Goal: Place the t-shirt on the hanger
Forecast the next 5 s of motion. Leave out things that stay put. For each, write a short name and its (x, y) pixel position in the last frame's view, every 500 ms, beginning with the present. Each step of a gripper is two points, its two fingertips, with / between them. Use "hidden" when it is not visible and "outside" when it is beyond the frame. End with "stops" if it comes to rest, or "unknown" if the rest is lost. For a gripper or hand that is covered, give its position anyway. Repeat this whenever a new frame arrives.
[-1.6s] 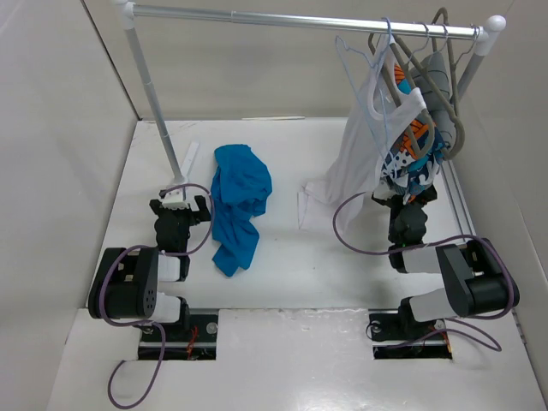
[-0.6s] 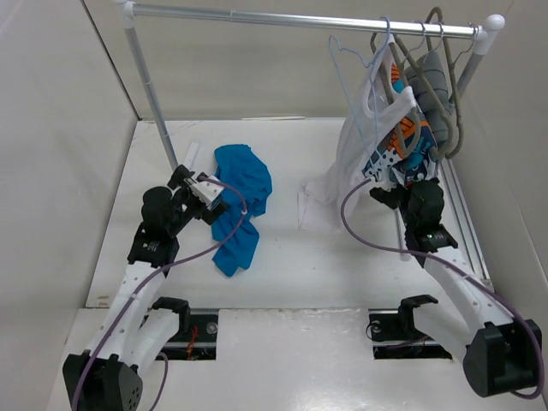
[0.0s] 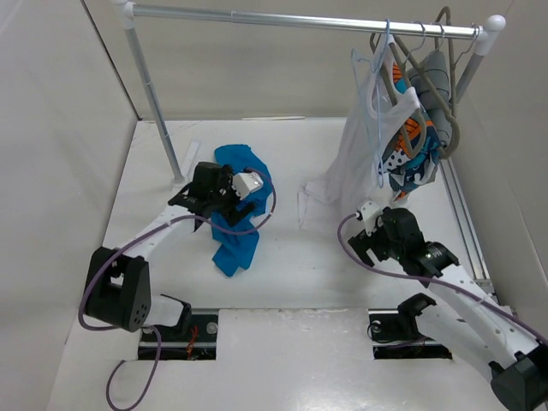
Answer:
blue t-shirt: (239, 204) (239, 205) (239, 206) (237, 213) (238, 210) (242, 191) (255, 197) (268, 211) (270, 214) stops
robot's left gripper: (229, 187)/(244, 212) (238, 200)/(238, 201) (238, 166)/(239, 167) (240, 177)/(241, 179) (233, 151)/(234, 151) (212, 131)/(213, 132) (210, 156)/(212, 157) (221, 238)/(228, 253) (235, 242)/(240, 258) (233, 240)/(238, 251) (234, 240)/(234, 241)
robot's right gripper: (359, 252)/(382, 232) (349, 281)/(364, 255) (275, 240)/(277, 202) (246, 198)/(255, 165) (250, 214)/(255, 180) (248, 201)/(248, 201) (283, 156)/(283, 156) (298, 249)/(298, 249) (296, 261)/(296, 261) (296, 260)/(296, 260) (298, 271)/(295, 246)

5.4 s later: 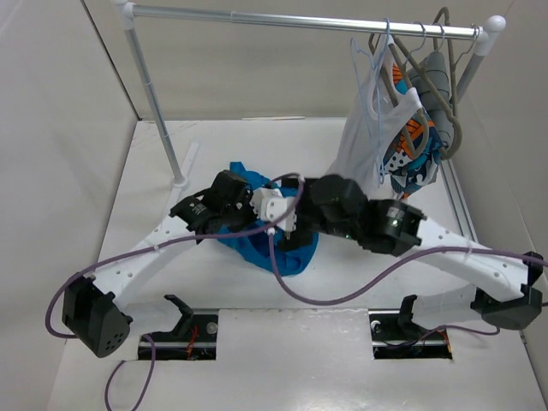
light blue wire hanger: (371, 103) (368, 104) (368, 104) (369, 104) (370, 105) (369, 104) (369, 104) (369, 104) (365, 94) (360, 79) (361, 83)
robot's left gripper: (250, 220)/(250, 221) (262, 199)/(263, 200) (267, 197)/(267, 198) (267, 202)/(268, 203) (261, 203)/(261, 204) (264, 204)/(265, 205) (253, 199)/(254, 199) (252, 201)/(253, 202) stops
robot's right gripper: (282, 226)/(285, 188) (293, 170)/(295, 135) (315, 217)/(314, 182) (312, 225)/(313, 190) (300, 217)/(304, 182) (320, 234)/(323, 200) (338, 207)/(349, 167) (376, 113)/(405, 87) (377, 94)/(396, 80) (370, 101)/(379, 94) (354, 109)/(365, 98)

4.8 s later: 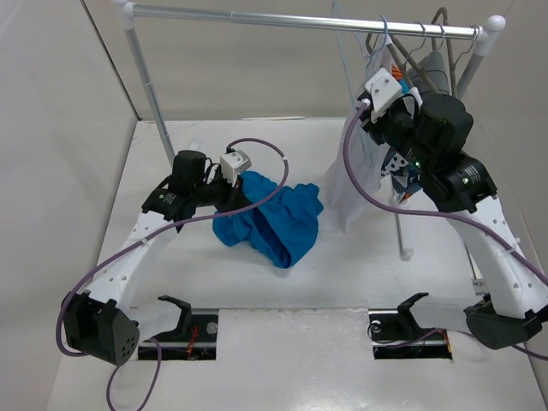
light blue wire hanger: (359, 74) (365, 98) (370, 104) (365, 101) (346, 93) (334, 94) (329, 140) (328, 208) (327, 216) (318, 210) (303, 211)
robot's left gripper: (249, 201)/(250, 202) (249, 201)/(250, 202) (248, 200)/(249, 201) (248, 200)/(249, 201) (248, 200)/(249, 201) (248, 200)/(249, 201) (249, 199)/(249, 200) (250, 187)/(251, 187) (251, 188)/(251, 189) (255, 192)/(256, 193) (266, 190)/(267, 191)
robot's right gripper: (358, 106)/(364, 100) (360, 110)/(381, 92) (357, 101)/(384, 70) (363, 96)/(378, 79) (365, 95)/(365, 95) (364, 96)/(364, 96) (372, 144)/(372, 144) (363, 217)/(363, 217) (355, 215)/(355, 215) (340, 203)/(340, 203) (316, 211)/(316, 211)

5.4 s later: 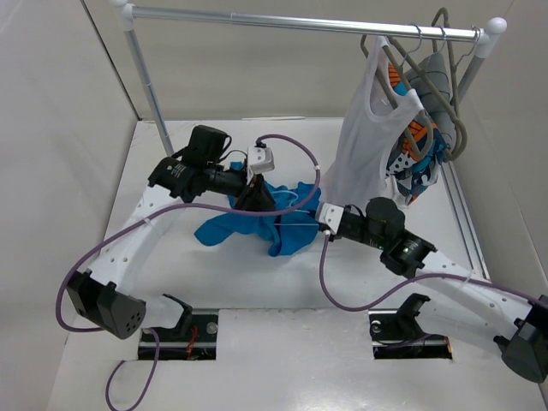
blue t-shirt: (265, 215) (266, 218) (266, 218) (260, 219) (254, 218) (249, 215) stops
light blue wire hanger: (291, 212) (288, 218) (285, 222) (277, 217) (264, 201) (259, 182) (259, 175) (259, 177) (260, 193) (261, 206) (261, 206)
robot's left gripper: (276, 204)/(277, 209) (247, 203)/(250, 227) (247, 216)/(250, 230) (248, 232)/(249, 233) (236, 219)/(237, 220) (239, 206)/(240, 207) (241, 200)/(242, 201) (242, 200)/(243, 201) (226, 219)/(227, 220) (222, 223)/(222, 224) (228, 220)/(228, 222)
robot's right gripper: (306, 212)/(306, 212) (303, 224)/(303, 224) (301, 225)/(301, 225) (294, 217)/(294, 217) (291, 204)/(305, 170) (278, 218)/(281, 208) (261, 228)/(269, 209) (280, 237)/(282, 234) (325, 203)/(325, 203) (339, 199)/(339, 199) (286, 205)/(289, 197)

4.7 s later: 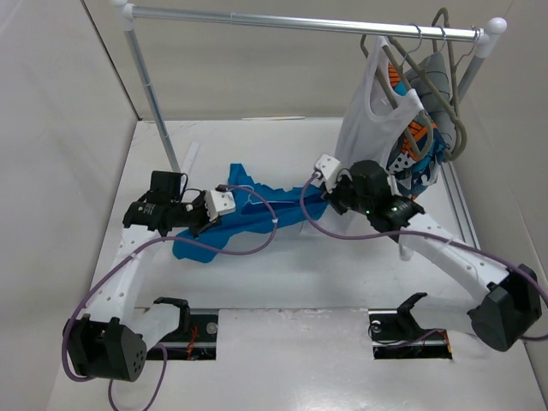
blue t-shirt: (247, 213) (246, 215) (253, 218) (257, 216) (269, 210) (279, 190) (268, 164) (260, 184) (253, 191) (246, 193) (242, 196)
light blue wire hanger: (261, 204) (260, 208) (267, 211) (282, 206) (296, 197) (292, 162) (280, 140) (257, 157) (240, 159) (231, 160) (227, 162)
robot's left gripper: (221, 221)/(222, 222) (230, 221)/(230, 222) (235, 224)/(236, 225) (237, 218)/(237, 220) (228, 195)/(236, 220) (215, 154)/(235, 183) (210, 157)/(232, 186) (200, 169)/(224, 196) (223, 190)/(243, 216) (221, 175)/(245, 200) (226, 193)/(234, 202)
robot's right gripper: (322, 195)/(322, 195) (282, 214)/(286, 191) (270, 216)/(268, 198) (279, 207)/(279, 207) (307, 195)/(307, 195) (307, 163)/(307, 163) (290, 132)/(290, 132) (254, 163)/(254, 163) (234, 153)/(234, 153) (224, 160)/(224, 160) (221, 166)/(221, 166)

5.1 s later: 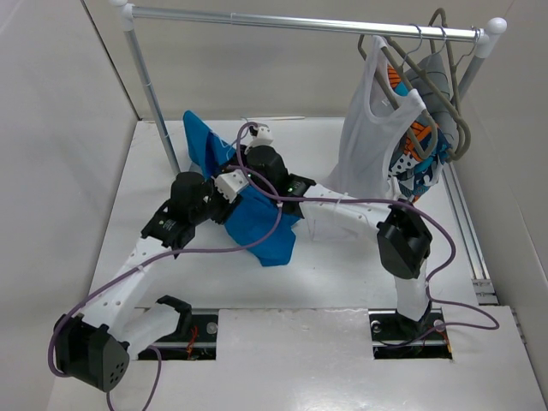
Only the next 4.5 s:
blue t-shirt: (241, 196) (244, 194) (248, 197) (245, 200) (224, 185) (201, 145) (199, 135) (199, 140) stops
light blue wire hanger: (226, 162) (231, 159) (241, 159) (238, 158) (210, 136) (177, 87) stops
robot's left gripper: (227, 194)/(235, 203) (226, 201)/(239, 216) (228, 203)/(230, 204) (222, 194)/(224, 195) (200, 172)/(202, 173) (167, 129)/(170, 130) (176, 115)/(179, 115) (148, 133)/(191, 144) (136, 214)/(178, 220) (158, 224)/(192, 239)
robot's right gripper: (221, 166)/(221, 166) (222, 166)/(222, 166) (221, 161)/(225, 161) (237, 152)/(260, 136) (264, 155)/(288, 127) (282, 151)/(309, 123) (296, 146)/(325, 118) (301, 153)/(329, 124) (306, 221)/(321, 194) (328, 247)/(345, 222)

